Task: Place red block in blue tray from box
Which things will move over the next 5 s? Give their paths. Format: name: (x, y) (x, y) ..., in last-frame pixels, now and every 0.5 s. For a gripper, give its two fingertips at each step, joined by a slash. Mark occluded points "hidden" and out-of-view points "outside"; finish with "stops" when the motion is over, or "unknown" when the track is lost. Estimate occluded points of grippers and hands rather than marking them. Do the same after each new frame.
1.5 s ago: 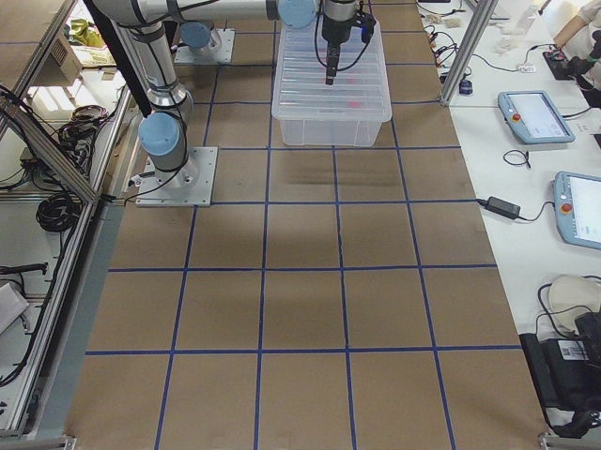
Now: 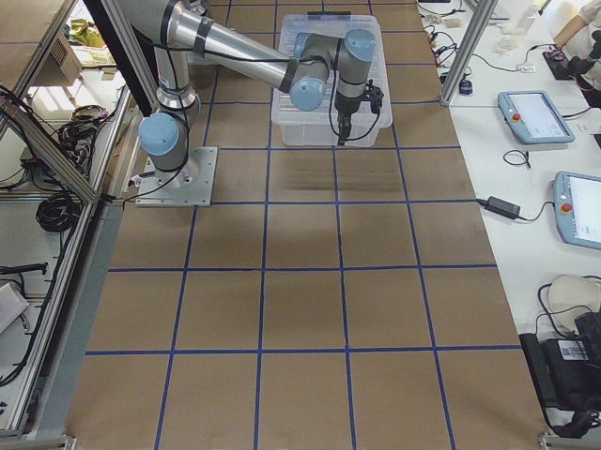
clear plastic box lid: (332, 69) (332, 75) (332, 84) (332, 92) (331, 100) (331, 106) stops
robot's left gripper: outside outside outside outside outside outside/(330, 9) (319, 21)/(327, 31) (313, 36)/(319, 45) (314, 48)/(320, 56) (314, 54)/(321, 62) (313, 58)/(320, 66)
robot's right gripper: (340, 124)/(340, 144) (340, 131)/(342, 151) (341, 141)/(344, 162) (342, 149)/(344, 171) (340, 160)/(342, 183) (338, 169)/(340, 192) (339, 169)/(341, 193) (339, 168)/(342, 192) (340, 167)/(342, 191) (339, 146)/(342, 170) (336, 114)/(337, 138)

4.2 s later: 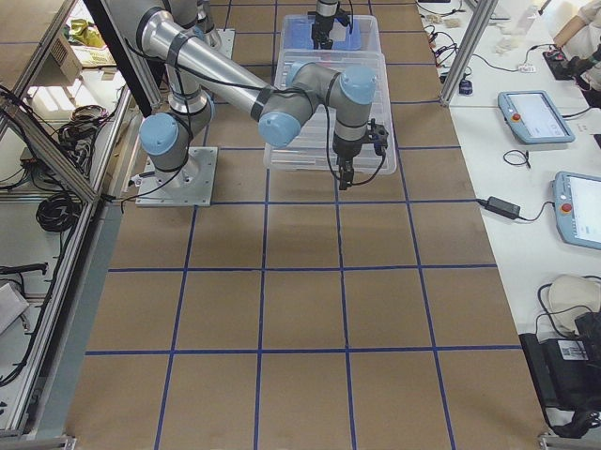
robot's left gripper: (314, 51)/(321, 58) (314, 56)/(320, 63) (313, 59)/(319, 67) (313, 61)/(319, 68) (318, 63)/(318, 63) (317, 61)/(319, 63) (315, 55)/(327, 64) (314, 56)/(327, 65) (315, 58)/(328, 66) (317, 61)/(327, 68) (324, 60)/(328, 62)
robot's right gripper: (341, 164)/(343, 188) (337, 132)/(339, 157) (337, 97)/(337, 120) (333, 57)/(331, 76) (333, 52)/(331, 70) stops

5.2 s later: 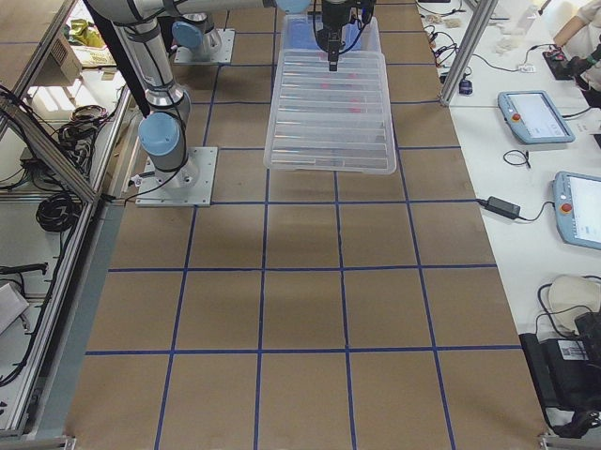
robot's left gripper: (325, 56)/(329, 59) (327, 38)/(331, 41) (328, 6)/(331, 9) outside outside (321, 9)/(322, 12) (322, 21)/(323, 23) (322, 27)/(323, 29) (322, 26)/(323, 31) (328, 6)/(330, 15) outside
robot's right gripper: (335, 52)/(333, 70) (336, 52)/(333, 70) (336, 51)/(334, 69) (336, 52)/(334, 70) (336, 52)/(333, 70) (336, 53)/(333, 71) (336, 54)/(334, 72) (337, 53)/(335, 71) (338, 53)/(336, 71) (345, 73)/(344, 93) (340, 123)/(338, 146)

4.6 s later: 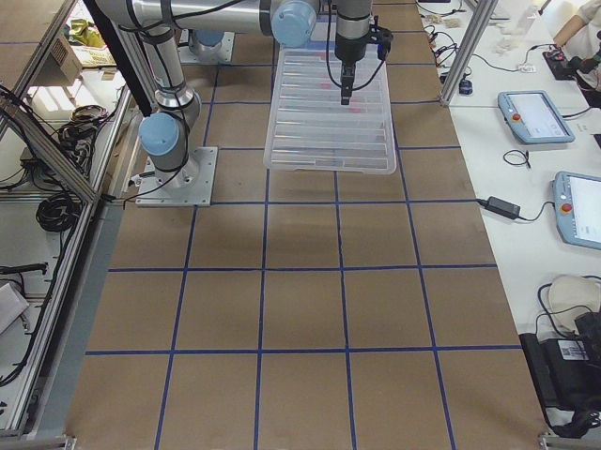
clear plastic box lid: (331, 108) (331, 108) (331, 108) (331, 108) (331, 108) (332, 104) (332, 96) (333, 88) (333, 79) (333, 74) (333, 69)
robot's left gripper: (329, 0)/(332, 10) outside outside outside stops
robot's right gripper: (346, 82)/(345, 102) (338, 131)/(337, 155) (327, 163)/(328, 187) (320, 177)/(322, 202) (319, 178)/(320, 203) (322, 171)/(323, 195) (325, 161)/(327, 185) (327, 152)/(330, 175) (328, 138)/(332, 161) (329, 126)/(332, 147) (329, 121)/(331, 141)

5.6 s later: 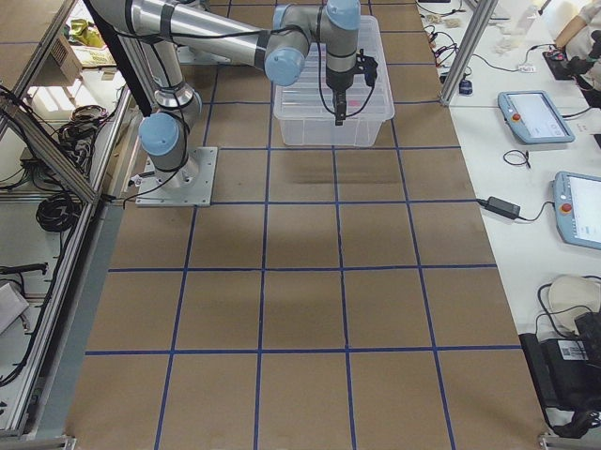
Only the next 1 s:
robot's right gripper: (336, 103)/(339, 124) (326, 63)/(326, 84) (322, 49)/(321, 68)

